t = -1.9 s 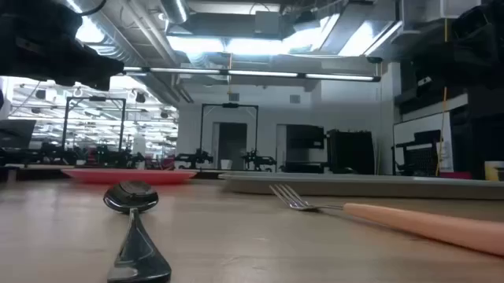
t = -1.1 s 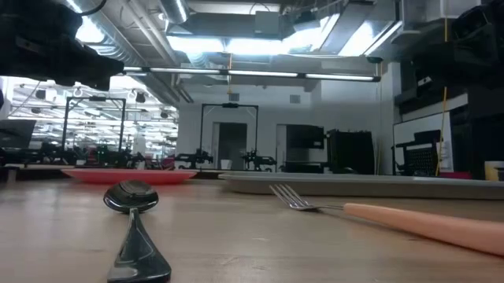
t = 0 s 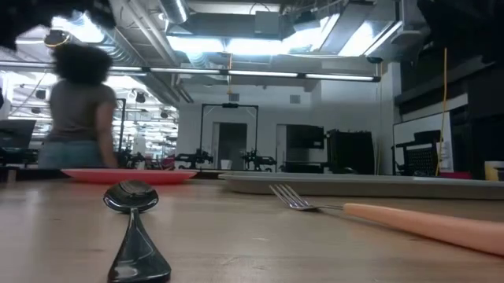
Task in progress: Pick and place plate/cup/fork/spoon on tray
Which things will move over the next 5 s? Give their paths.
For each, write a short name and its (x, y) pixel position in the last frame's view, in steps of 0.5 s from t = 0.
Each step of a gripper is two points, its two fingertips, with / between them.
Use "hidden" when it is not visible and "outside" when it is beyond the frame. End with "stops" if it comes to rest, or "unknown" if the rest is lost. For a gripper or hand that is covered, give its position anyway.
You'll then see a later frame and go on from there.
robot's right gripper: outside (424, 8)/(413, 16) (422, 15)/(412, 23) (422, 15)/(412, 23) (422, 14)/(412, 23) (422, 14)/(412, 23) (423, 14)/(413, 22) (423, 14)/(413, 22) (423, 14)/(413, 22) (423, 14)/(412, 23) (421, 23)/(411, 31)

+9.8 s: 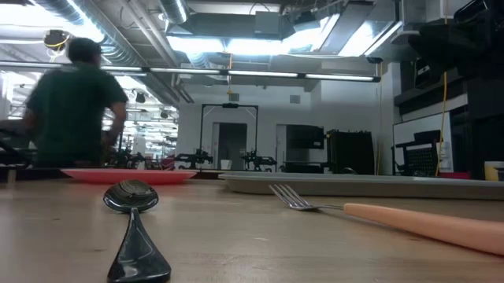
yellow cup: hidden hidden hidden hidden hidden hidden hidden hidden (215, 80) (266, 126) (268, 143)
robot's left gripper: outside outside outside outside outside outside outside (79, 2)/(79, 2) (251, 67)/(251, 67) (261, 125)/(261, 125) (267, 132)/(267, 132)

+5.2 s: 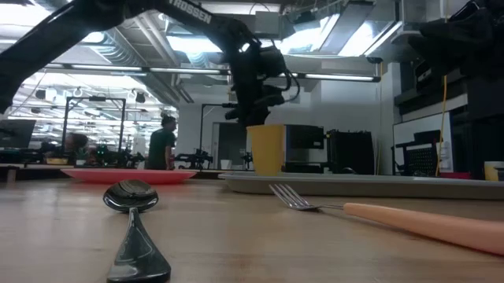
robot's left gripper: (262, 144)/(262, 144) (261, 148)/(262, 148) (262, 147)/(263, 147) (265, 139)/(267, 140) (265, 139)/(266, 140) (265, 123)/(266, 123) (206, 87)/(206, 86) (132, 98)/(132, 98) (98, 144)/(96, 146) (103, 159)/(101, 161) (104, 156)/(102, 158)
robot's right gripper: (421, 24)/(410, 34) (420, 27)/(410, 37) (419, 35)/(409, 45) (419, 35)/(409, 45) (419, 41)/(409, 51) (419, 42)/(409, 52) (419, 43)/(409, 53) (418, 46)/(408, 56) stops

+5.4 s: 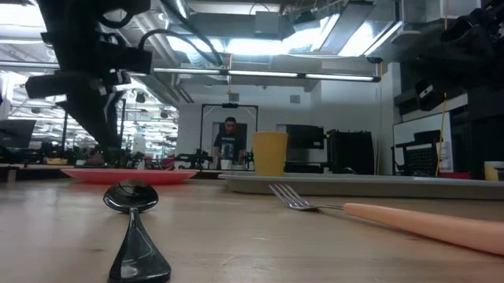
red plate: (129, 175) (129, 175) (129, 175) (130, 175) (131, 175) (139, 159) (201, 132) (296, 106) (372, 91) (371, 125) (369, 159)
robot's left gripper: (117, 143)/(112, 147) (126, 140)/(122, 146) (117, 157)/(112, 164) (111, 169)/(105, 177) (113, 175)/(109, 183) (122, 170)/(122, 171) (173, 48)/(173, 48) (288, 27)/(288, 27) (351, 94)/(351, 94) (344, 149)/(344, 151) (340, 144)/(340, 147)
robot's right gripper: (418, 48)/(408, 58) (418, 48)/(408, 58) (418, 48)/(408, 58) (418, 48)/(408, 58) (418, 48)/(408, 58) (418, 48)/(408, 58) (418, 48)/(408, 58) outside outside outside outside

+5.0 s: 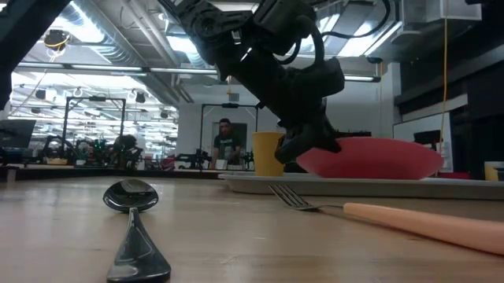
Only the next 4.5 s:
red plate: (369, 159) (363, 157) (356, 155) (354, 155) (355, 155) (355, 175) (354, 180) stops
robot's left gripper: (340, 144)/(340, 147) (345, 135)/(346, 138) (342, 134)/(343, 137) (342, 134)/(343, 137) (343, 132)/(344, 135) (354, 132)/(354, 135) (354, 123)/(354, 127) (358, 100)/(358, 104) (230, 80)/(229, 81) (147, 55)/(145, 53)

